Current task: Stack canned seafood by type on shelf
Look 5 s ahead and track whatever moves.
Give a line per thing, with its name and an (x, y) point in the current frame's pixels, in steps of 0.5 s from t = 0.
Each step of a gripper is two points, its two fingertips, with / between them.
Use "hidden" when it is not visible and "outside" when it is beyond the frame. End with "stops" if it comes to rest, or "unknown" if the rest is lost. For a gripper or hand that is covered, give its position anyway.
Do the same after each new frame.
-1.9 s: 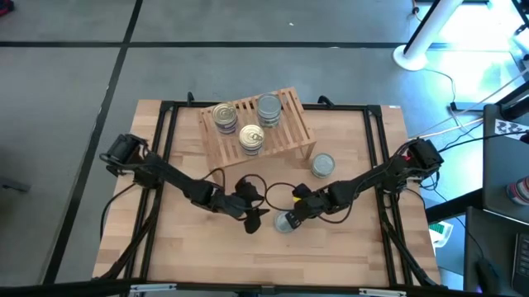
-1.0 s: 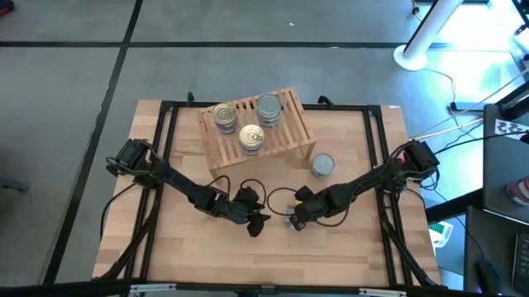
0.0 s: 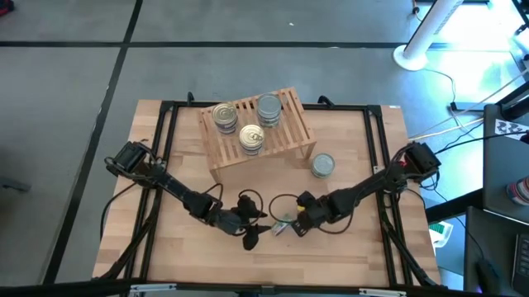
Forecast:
silver can with green label: (282, 224) (284, 222) (283, 221) (281, 220) (280, 219) (285, 217) (290, 202) (287, 180) (284, 171) stops
robot's left gripper: (268, 217)/(271, 229) (270, 216)/(274, 228) (278, 221)/(282, 233) (275, 215)/(280, 227) (275, 215)/(278, 226) (278, 217)/(279, 224) (284, 202)/(285, 210) (280, 170)/(281, 177) (279, 163)/(280, 170) stops
robot's right gripper: (301, 219)/(302, 219) (292, 222)/(292, 222) (286, 226)/(286, 226) (282, 226)/(282, 226) (282, 230)/(282, 230) (284, 223)/(285, 223) (294, 193)/(294, 193) (297, 181)/(298, 179) (287, 160)/(297, 143) (292, 170)/(297, 150) (294, 181)/(295, 161)

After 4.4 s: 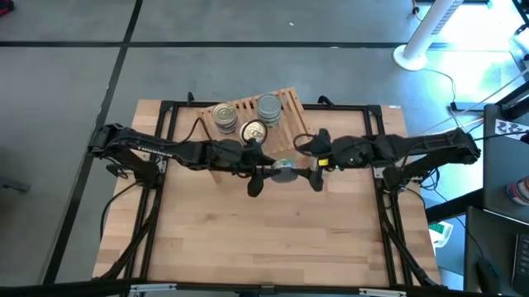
silver can with green label: (284, 171) (285, 171) (286, 171) (286, 171) (286, 171) (286, 160) (287, 140) (285, 135) stops
robot's left gripper: (279, 164)/(280, 171) (279, 165)/(280, 172) (281, 165)/(282, 172) (281, 165)/(282, 172) (281, 162)/(282, 173) (281, 158)/(282, 171) (273, 144)/(275, 158) (280, 150)/(282, 164) (283, 142)/(286, 154) stops
robot's right gripper: (290, 171)/(295, 151) (296, 181)/(297, 160) (287, 182)/(288, 162) (286, 177)/(287, 164) (283, 170)/(284, 163) (282, 162)/(285, 156) (287, 135)/(291, 132) (282, 135)/(287, 134) stops

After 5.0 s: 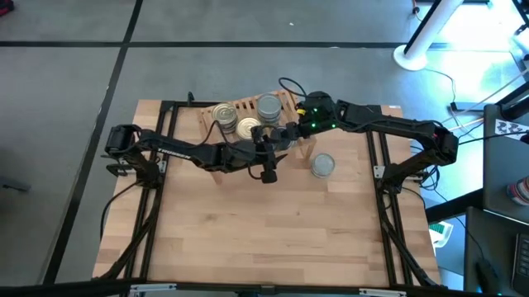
robot's left gripper: (284, 143)/(287, 155) (284, 143)/(287, 155) (284, 143)/(287, 155) (284, 143)/(287, 156) (279, 145)/(282, 159) (271, 164)/(272, 179) (270, 169)/(271, 183) (269, 169)/(270, 184) (265, 172)/(266, 186) stops
robot's right gripper: (278, 135)/(285, 134) (279, 134)/(286, 130) (282, 127)/(290, 121) (289, 117)/(297, 110) (302, 130)/(308, 119) (293, 165)/(296, 151) (282, 160)/(287, 147) (291, 162)/(295, 149) (316, 178)/(319, 166) (325, 180)/(327, 168) (326, 179)/(328, 166)

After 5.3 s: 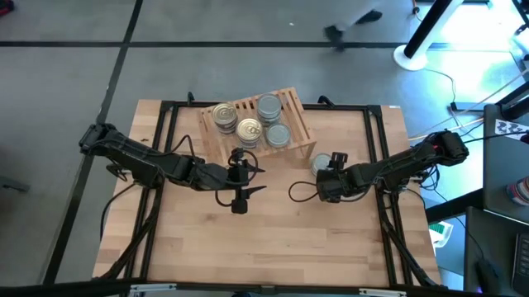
silver can with plain lid: (323, 165) (323, 165) (323, 165) (323, 165) (322, 166) (317, 169) (314, 173) (311, 176) stops
robot's left gripper: (265, 172)/(266, 186) (265, 172)/(266, 186) (265, 172)/(266, 186) (265, 172)/(266, 186) (265, 172)/(266, 186) (265, 172)/(266, 186) (269, 182)/(269, 196) (283, 199)/(282, 211) (291, 197)/(289, 208) stops
robot's right gripper: (325, 179)/(327, 167) (323, 182)/(324, 172) (323, 180)/(324, 173) (323, 178)/(324, 174) (323, 176)/(323, 174) (316, 179)/(316, 178) (310, 185)/(310, 185) (309, 189)/(309, 188) (309, 189)/(309, 188) (309, 192)/(310, 186) (314, 192)/(314, 186)

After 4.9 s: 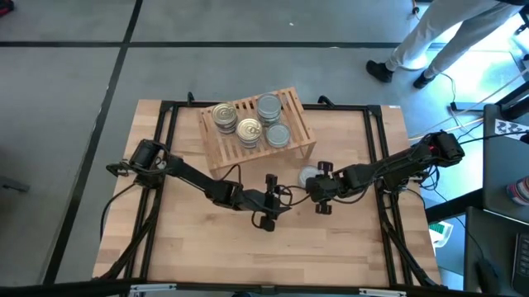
short silver can: hidden hidden hidden hidden hidden (289, 191) (267, 196) (261, 198) stops
robot's left gripper: (292, 196)/(291, 208) (294, 197)/(292, 210) (294, 197)/(293, 210) (294, 202)/(292, 214) (295, 202)/(293, 214) (294, 206)/(291, 218) (288, 200)/(285, 212) (265, 207)/(262, 219) (261, 203)/(259, 214) (259, 203)/(257, 210) (258, 204)/(257, 208)
robot's right gripper: (313, 192)/(313, 186) (314, 189)/(314, 184) (316, 188)/(317, 183) (317, 185)/(318, 180) (317, 181)/(317, 181) (313, 192)/(313, 192) (314, 192)/(314, 192) (304, 197)/(304, 197) (291, 204)/(291, 197) (282, 207)/(281, 195) (278, 209)/(277, 197)

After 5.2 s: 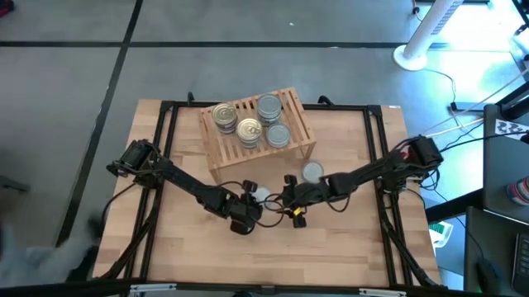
robot's right gripper: (276, 212)/(275, 201) (275, 213)/(272, 202) (275, 212)/(271, 201) (275, 206)/(271, 196) (275, 206)/(271, 196) (275, 206)/(271, 196) (275, 206)/(271, 196) (275, 206)/(271, 196) (275, 206)/(271, 196) (275, 207)/(271, 196) (271, 201)/(271, 190)

